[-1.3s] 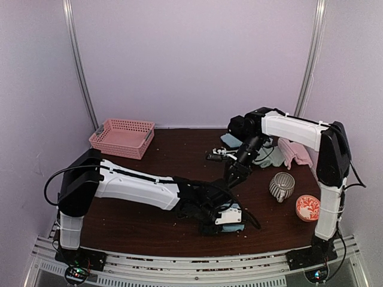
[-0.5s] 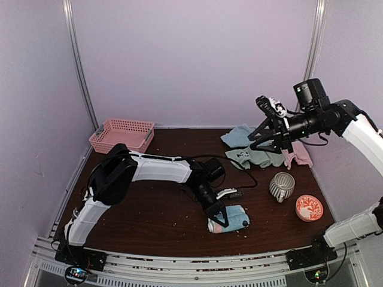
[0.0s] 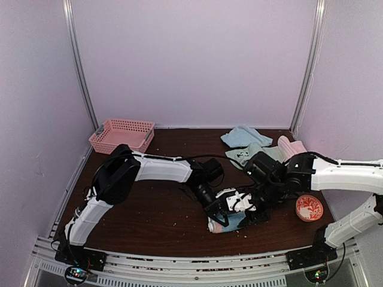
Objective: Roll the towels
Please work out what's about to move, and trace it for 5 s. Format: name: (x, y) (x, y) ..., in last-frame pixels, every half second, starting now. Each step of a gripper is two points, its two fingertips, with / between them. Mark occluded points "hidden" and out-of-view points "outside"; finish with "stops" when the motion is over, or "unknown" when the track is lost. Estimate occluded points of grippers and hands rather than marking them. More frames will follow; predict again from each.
blue patterned towel: (228, 219) (226, 216) (223, 213) (221, 210) (223, 212) (223, 214) (224, 215) (224, 215) (228, 219) (230, 220) (232, 220)
robot's left gripper: (225, 225)/(226, 226) (225, 225)/(226, 225) (206, 212)/(210, 217) (195, 183)/(201, 199) (222, 200)/(222, 218) (220, 206)/(218, 221) (222, 210)/(221, 218) (221, 211)/(221, 218) (224, 221)/(223, 228) (226, 223)/(226, 229) (230, 222)/(231, 226)
robot's right gripper: (238, 226)/(234, 212) (234, 228)/(232, 216) (230, 222)/(229, 218) (226, 213)/(226, 212) (226, 213)/(226, 212) (226, 213)/(226, 212) (231, 208)/(231, 205) (241, 210)/(243, 207) (238, 211)/(239, 208) (235, 197)/(237, 194) (262, 163)/(260, 150)

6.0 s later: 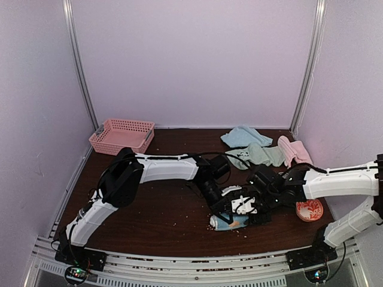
blue patterned towel: (230, 221) (222, 220) (221, 219) (223, 216) hidden hidden hidden hidden hidden (171, 123) (151, 122)
robot's left gripper: (228, 222)/(230, 224) (215, 217)/(218, 220) (187, 210)/(192, 215) (196, 194)/(202, 210) (221, 213)/(220, 230) (225, 216)/(224, 232) (228, 215)/(226, 229) (226, 217)/(225, 222) (216, 201)/(216, 207) (192, 148)/(195, 152) (144, 114)/(147, 116)
robot's right gripper: (245, 224)/(243, 208) (237, 218)/(236, 213) (236, 219)/(235, 214) (234, 217)/(234, 214) (238, 224)/(238, 223) (238, 224)/(239, 224) (238, 223)/(239, 223) (236, 216)/(237, 215) (247, 164)/(249, 160) (256, 184)/(259, 176) (254, 183)/(256, 176)

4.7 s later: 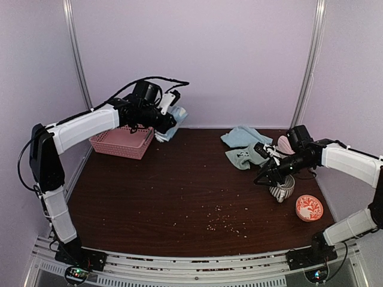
blue patterned towel: (171, 123) (133, 121) (133, 137) (140, 139) stops
robot's left gripper: (170, 122)/(174, 124) (133, 119)/(136, 120) (132, 137)/(136, 137) (139, 142)/(142, 142) (144, 142)/(148, 142) (140, 145)/(148, 144) (137, 137)/(147, 137) (136, 134)/(147, 134) (142, 107)/(155, 111) (139, 143)/(160, 159) (140, 154)/(163, 166)
robot's right gripper: (254, 182)/(257, 175) (254, 183)/(256, 176) (253, 185)/(256, 178) (253, 186)/(256, 179) (253, 188)/(256, 181) (253, 190)/(256, 183) (253, 190)/(256, 184) (253, 191)/(255, 185) (254, 174)/(258, 167) (261, 141)/(276, 129) (252, 143)/(262, 137)

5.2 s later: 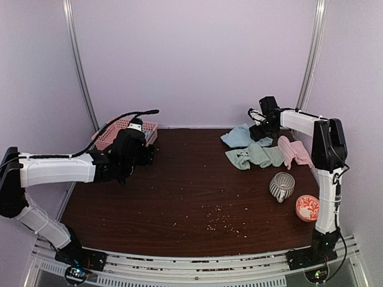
plain light blue towel: (245, 137) (245, 137) (244, 137) (242, 133) (202, 141) (193, 187) (197, 205) (198, 205) (192, 162) (191, 158) (195, 195)
robot's left gripper: (126, 143)/(151, 147) (142, 152)/(157, 155) (145, 159)/(159, 163) (143, 160)/(158, 164) (132, 154)/(148, 156) (137, 160)/(151, 163) (154, 185)/(166, 190) (154, 210)/(163, 215) (158, 150)/(159, 151) (141, 187)/(148, 196) (137, 173)/(147, 179)
robot's right gripper: (252, 137)/(262, 132) (250, 139)/(259, 135) (252, 140)/(261, 136) (245, 126)/(245, 126) (222, 68)/(222, 68) (225, 164)/(226, 164) (244, 182)/(246, 171) (224, 194)/(228, 186) (210, 143)/(211, 143) (244, 206)/(241, 192) (246, 173)/(254, 154)

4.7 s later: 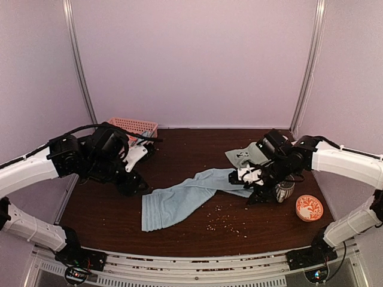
plain light blue towel: (195, 195) (195, 195) (195, 195) (195, 195) (195, 195) (199, 194) (213, 177) (216, 175) (214, 178) (214, 179) (212, 180)
robot's left gripper: (139, 177)/(147, 187) (134, 177)/(144, 181) (140, 182)/(149, 185) (139, 180)/(149, 183) (147, 189)/(156, 191) (162, 191)/(162, 191) (151, 141)/(155, 142) (153, 189)/(159, 190) (158, 193)/(163, 195) (159, 199)/(164, 201) (161, 198)/(162, 198)
robot's right gripper: (247, 203)/(245, 188) (251, 180)/(258, 162) (266, 186)/(269, 173) (267, 190)/(268, 179) (266, 184)/(267, 182) (259, 165)/(259, 164) (253, 109)/(253, 109) (252, 115)/(253, 115) (252, 119)/(252, 119) stops

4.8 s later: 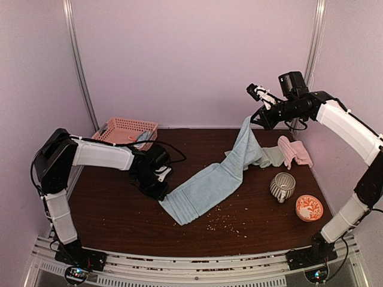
plain light blue towel: (214, 179) (210, 183) (207, 187) (205, 190) (205, 190) (205, 190) (200, 188) (195, 195) (194, 201) stops
robot's left gripper: (162, 199)/(163, 200) (138, 152)/(139, 152) (134, 180)/(144, 183) (148, 191)/(156, 194) (152, 187)/(160, 190) (154, 191)/(161, 194) (151, 189)/(152, 190) (126, 164)/(126, 164) (123, 183)/(123, 183) (129, 174)/(130, 174) (133, 169)/(133, 169)
robot's right gripper: (251, 120)/(251, 119) (251, 123)/(251, 123) (249, 191)/(249, 191) (247, 191)/(247, 191) (247, 192)/(247, 191) (247, 193)/(247, 192) (244, 186)/(244, 186) (256, 216)/(255, 211) (251, 186)/(253, 179) (246, 178)/(251, 173) (245, 179)/(249, 175)

